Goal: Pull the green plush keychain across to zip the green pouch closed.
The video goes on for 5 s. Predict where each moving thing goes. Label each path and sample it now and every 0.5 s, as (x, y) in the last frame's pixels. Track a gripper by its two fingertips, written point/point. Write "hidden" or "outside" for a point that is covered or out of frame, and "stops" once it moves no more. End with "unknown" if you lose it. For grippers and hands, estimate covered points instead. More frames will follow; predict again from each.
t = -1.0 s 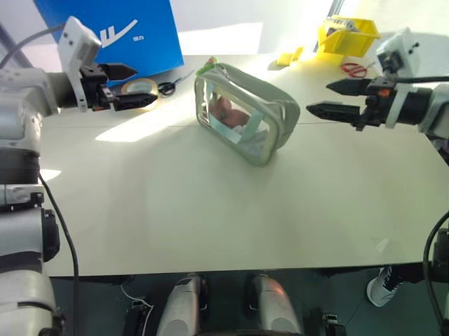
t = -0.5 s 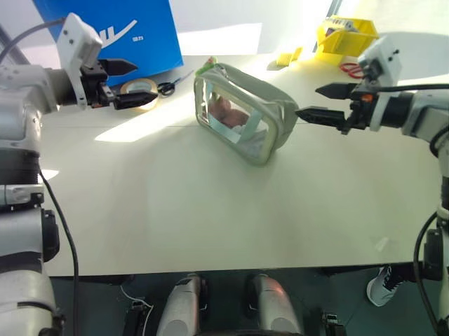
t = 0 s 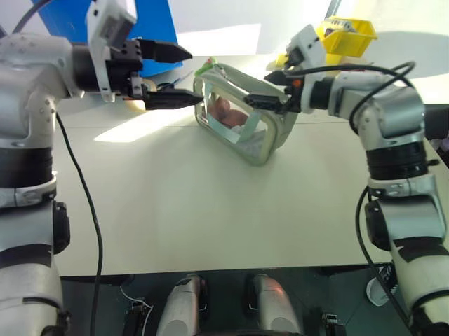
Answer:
green zipper pouch with clear window: (246, 114) (244, 115) (238, 124) (232, 135) (213, 155) (216, 168) stops
green plush keychain: (206, 67) (203, 68) (192, 82) (181, 101) (149, 129) (145, 154) (145, 155) (146, 156) (146, 155) (142, 143) (168, 126)
left gripper: (193, 57)/(204, 98) (188, 63)/(199, 104) (174, 62)/(187, 101) (162, 60)/(177, 99) (164, 64)/(178, 102) (161, 73)/(174, 111) (136, 104)/(150, 138) (118, 141)/(131, 168) (134, 139)/(143, 158) (140, 134)/(142, 139) (155, 105)/(160, 117)
right gripper: (263, 78)/(243, 99) (246, 94)/(233, 107) (237, 104)/(230, 115) (238, 112)/(234, 119) (223, 129)/(220, 137) (243, 140)/(242, 154) (266, 137)/(266, 158) (265, 158)/(262, 171) (265, 158)/(260, 169) (265, 158)/(259, 167) (265, 156)/(258, 165)

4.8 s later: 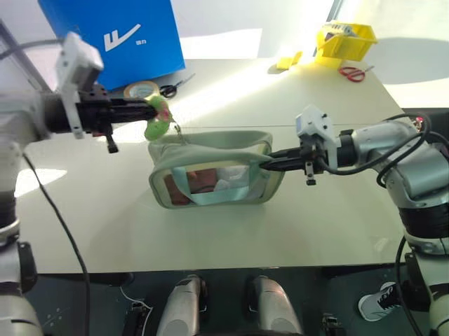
green zipper pouch with clear window: (216, 169) (216, 169) (216, 169) (217, 166) (217, 162) (218, 162) (219, 162) (220, 162) (224, 161) stops
green plush keychain: (159, 119) (181, 137) (191, 143) (194, 135) (195, 130) (195, 130) (195, 128) (213, 124) (286, 130) hidden hidden
left gripper: (156, 108)/(159, 113) (153, 99)/(163, 123) (153, 132)/(162, 164) (157, 151)/(163, 168) (158, 151)/(164, 159) (159, 153)/(165, 160) (160, 151)/(166, 159) (162, 151)/(168, 158) (165, 151)/(171, 159) stops
right gripper: (265, 156)/(259, 165) (264, 156)/(257, 165) (265, 155)/(258, 164) (265, 155)/(257, 164) (271, 132)/(267, 156) (254, 119)/(251, 146) (219, 124)/(214, 140) (215, 120)/(209, 131) (286, 124)/(280, 131) (295, 146)/(290, 151) (281, 164)/(272, 173)

